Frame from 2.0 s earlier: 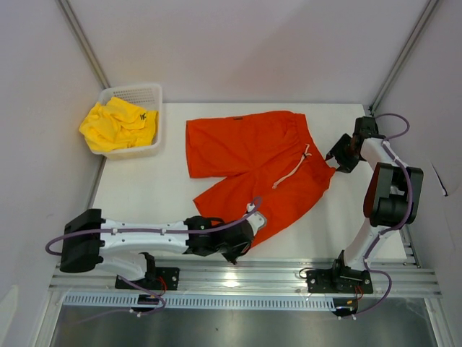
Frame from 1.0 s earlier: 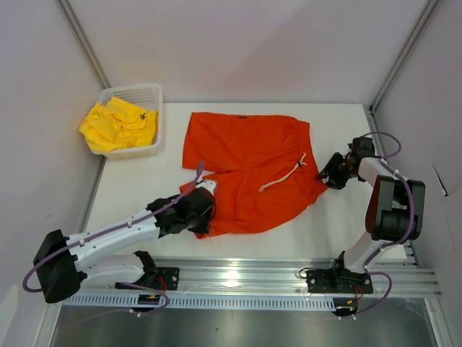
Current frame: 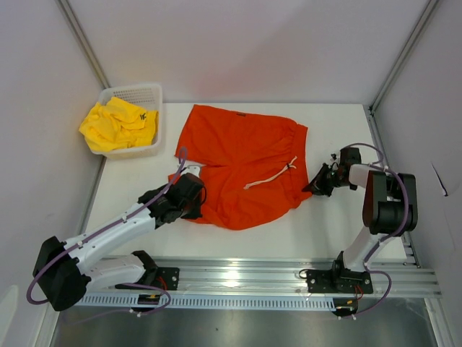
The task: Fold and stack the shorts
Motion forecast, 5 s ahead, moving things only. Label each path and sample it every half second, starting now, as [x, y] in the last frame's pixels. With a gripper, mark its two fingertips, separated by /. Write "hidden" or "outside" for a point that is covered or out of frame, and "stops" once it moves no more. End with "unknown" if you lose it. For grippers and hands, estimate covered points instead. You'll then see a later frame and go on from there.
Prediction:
orange shorts: [241, 166] [240, 156] [240, 155] [239, 155] [237, 154] [234, 153] [231, 153] [228, 152] [226, 152] [234, 155] [245, 161]
robot's left gripper: [198, 211]/[198, 211] [204, 213]/[204, 213] [211, 221]/[211, 221] [212, 222]/[212, 222] [211, 222]/[211, 222] [210, 222]/[210, 222] [210, 223]/[210, 223] [210, 223]/[210, 223] [210, 223]/[210, 223] [210, 224]/[210, 224] [213, 232]/[213, 232]
robot's right gripper: [303, 190]/[303, 190] [308, 156]/[315, 164] [312, 164]/[323, 175] [308, 175]/[314, 182] [307, 169]/[314, 178] [308, 164]/[313, 172] [307, 159]/[311, 168] [300, 153]/[306, 161] [293, 151]/[298, 154] [303, 159]/[303, 159] [319, 163]/[319, 163]

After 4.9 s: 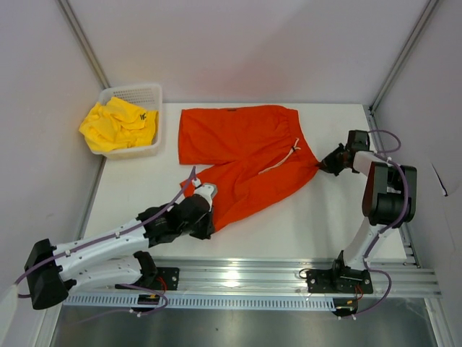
orange shorts: [244, 159] [247, 165] [251, 173] [256, 169] [259, 160] [260, 153] [263, 145] [258, 138] [256, 136] [256, 134] [253, 137]
robot's left gripper: [214, 230]/[214, 230] [212, 222]/[212, 222] [205, 221]/[205, 221] [204, 205]/[204, 205] [204, 159]/[204, 159] [208, 122]/[208, 122] [209, 114]/[209, 114] [201, 114]/[201, 114] [198, 117]/[198, 117] [178, 121]/[197, 113] [188, 126]/[209, 120]
robot's right gripper: [317, 166]/[317, 166] [325, 164]/[325, 164] [325, 185]/[325, 185] [337, 177]/[337, 177] [341, 158]/[341, 158] [343, 141]/[343, 141] [339, 124]/[339, 124] [316, 102]/[316, 102] [309, 89]/[311, 98] [315, 101]/[320, 110] [306, 114]/[310, 123]

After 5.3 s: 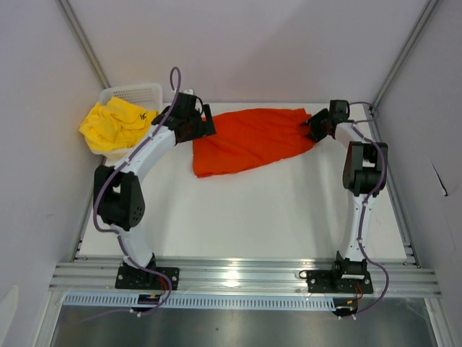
orange shorts: [250, 140] [243, 167] [239, 166] [236, 165] [235, 164] [232, 161] [230, 160] [231, 158] [233, 150] stops
robot's left gripper: [193, 138]/[214, 132] [212, 149]/[233, 147] [243, 164]/[263, 167] [261, 161]/[280, 164] [269, 154]/[289, 157] [270, 167]/[278, 168] [278, 165]/[278, 165] [287, 166]/[287, 166] [291, 165]/[293, 166] [277, 173]/[296, 175] [270, 149]/[293, 149]
robot's right gripper: [300, 127]/[305, 136] [268, 175]/[282, 187] [289, 182]/[308, 196] [299, 194]/[313, 204] [302, 195]/[309, 203] [295, 188]/[300, 194] [292, 186]/[296, 191] [288, 183]/[293, 188] [284, 179]/[296, 190] [294, 189]/[306, 199] [281, 185]/[298, 198]

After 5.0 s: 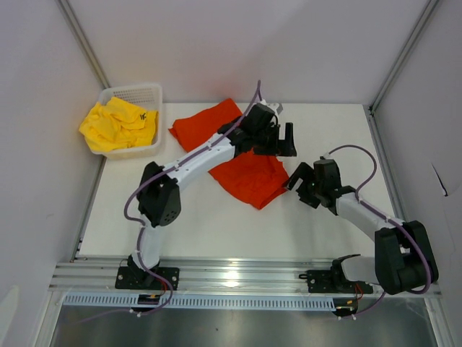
orange shorts: [233, 151] [232, 151] [232, 150] [235, 152] [235, 152] [235, 152] [235, 152] [233, 153] [232, 153] [246, 161] [263, 168]
robot's left gripper: [273, 154]/[295, 154] [235, 156]/[256, 152] [229, 168]/[250, 165] [229, 173]/[250, 170] [255, 182]/[277, 184] [252, 187]/[272, 190] [249, 190]/[268, 193] [250, 190]/[268, 193] [252, 191]/[269, 194] [232, 175]/[251, 175] [206, 176]/[224, 171]
robot's right gripper: [283, 185]/[299, 198] [265, 179]/[282, 194] [267, 184]/[279, 194] [284, 181]/[295, 187] [286, 183]/[300, 194] [284, 175]/[292, 187] [280, 171]/[286, 183] [281, 176]/[284, 183] [282, 180]/[282, 180] [296, 175]/[296, 175] [317, 185]/[317, 185]

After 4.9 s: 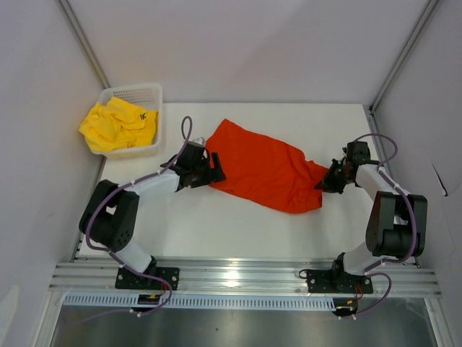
orange shorts: [263, 168] [263, 166] [264, 167] [260, 176] [257, 181] [254, 182] [247, 183] [242, 186] [240, 188] stops
robot's left gripper: [207, 183]/[225, 178] [211, 180]/[228, 175] [225, 189]/[242, 187] [243, 207]/[259, 206] [231, 206]/[251, 205] [195, 204]/[207, 199] [202, 198]/[211, 194] [206, 194]/[210, 193] [207, 193]/[210, 192] [206, 194]/[208, 193] [204, 195]/[207, 194]
robot's right gripper: [316, 188]/[316, 188] [319, 172]/[319, 172] [307, 158]/[307, 158] [299, 149]/[299, 149] [296, 148]/[296, 148] [295, 149]/[295, 149] [283, 149]/[283, 149] [263, 155]/[263, 155] [245, 164]/[245, 164] [223, 186]/[231, 186] [216, 174]/[225, 176]

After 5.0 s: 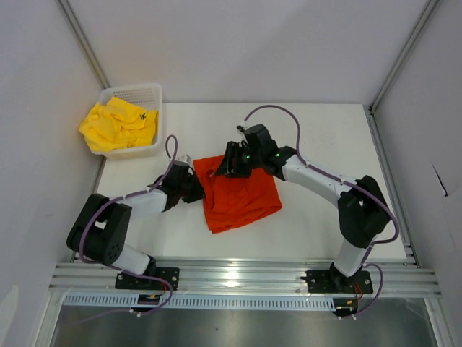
orange shorts: [238, 190] [238, 190] [236, 190] [232, 189] [231, 187] [230, 187] [230, 187] [230, 187] [230, 186] [237, 184] [257, 181]
robot's left gripper: [204, 195]/[207, 194] [195, 189]/[197, 188] [200, 175]/[201, 175] [200, 176]/[200, 176] [197, 171]/[197, 171] [195, 171]/[195, 171] [188, 159]/[193, 157] [195, 167]/[203, 163] [200, 171]/[205, 169] [202, 167]/[202, 167] [192, 170]/[210, 162]
robot's right gripper: [216, 174]/[225, 176] [227, 167]/[227, 167] [215, 178]/[215, 178] [208, 180]/[208, 180] [208, 178]/[209, 178] [203, 199]/[203, 199] [202, 194]/[205, 194] [221, 170]/[235, 173] [259, 162]/[272, 169] [254, 166]/[262, 172] [264, 174]/[264, 174]

